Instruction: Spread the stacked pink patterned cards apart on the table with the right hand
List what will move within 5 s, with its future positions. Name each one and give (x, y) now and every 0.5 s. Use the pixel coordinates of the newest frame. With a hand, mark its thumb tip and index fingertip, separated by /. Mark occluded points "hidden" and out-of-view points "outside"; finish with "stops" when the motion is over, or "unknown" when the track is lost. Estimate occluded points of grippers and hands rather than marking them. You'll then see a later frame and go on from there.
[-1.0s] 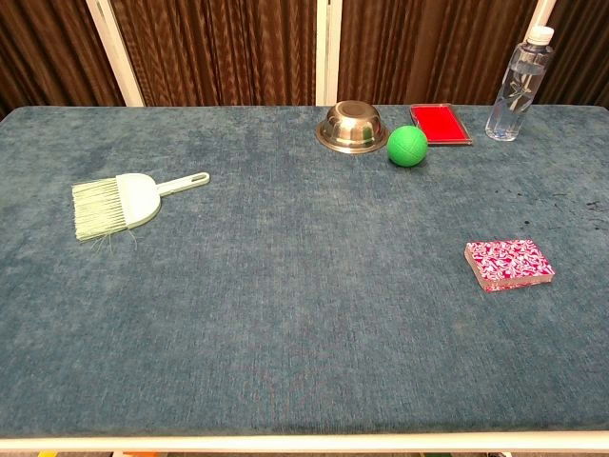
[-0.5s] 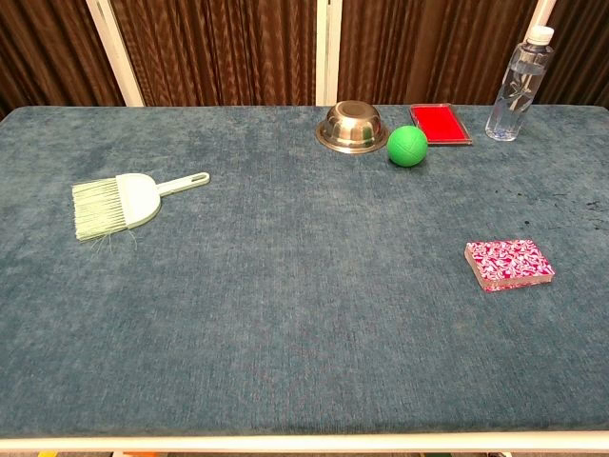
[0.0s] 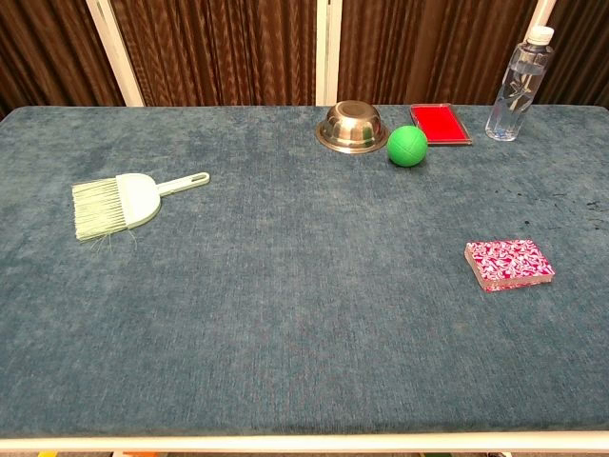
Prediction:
pink patterned card packet: (509, 261) (509, 261) (509, 261) (509, 261) (509, 261) (509, 261) (509, 260) (507, 257) (503, 231) (472, 204) (445, 209)
five-fingered robot hand: outside (585, 253)/(541, 196) (527, 272)/(485, 220) (520, 276)/(479, 233) (525, 279)/(482, 236) (524, 283)/(483, 241) (520, 282)/(483, 241) (518, 279)/(481, 238) (514, 253)/(479, 210) (483, 223)/(453, 186) (456, 226)/(427, 192)

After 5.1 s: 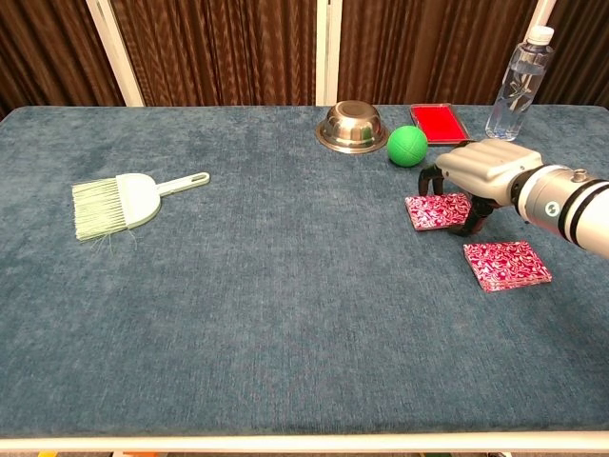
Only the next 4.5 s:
pink patterned card packet: (507, 264) (507, 264) (507, 264) (507, 264) (507, 264) (507, 263) (507, 260) (512, 238) (527, 194) (526, 195)
five-fingered robot hand: (451, 228)/(422, 194) (457, 224)/(422, 185) (491, 233)/(448, 187) (534, 267)/(484, 217) (526, 284)/(480, 236) (516, 285)/(476, 243) (513, 281)/(476, 242) (517, 260)/(483, 220) (532, 214)/(502, 176) (529, 212)/(503, 178)

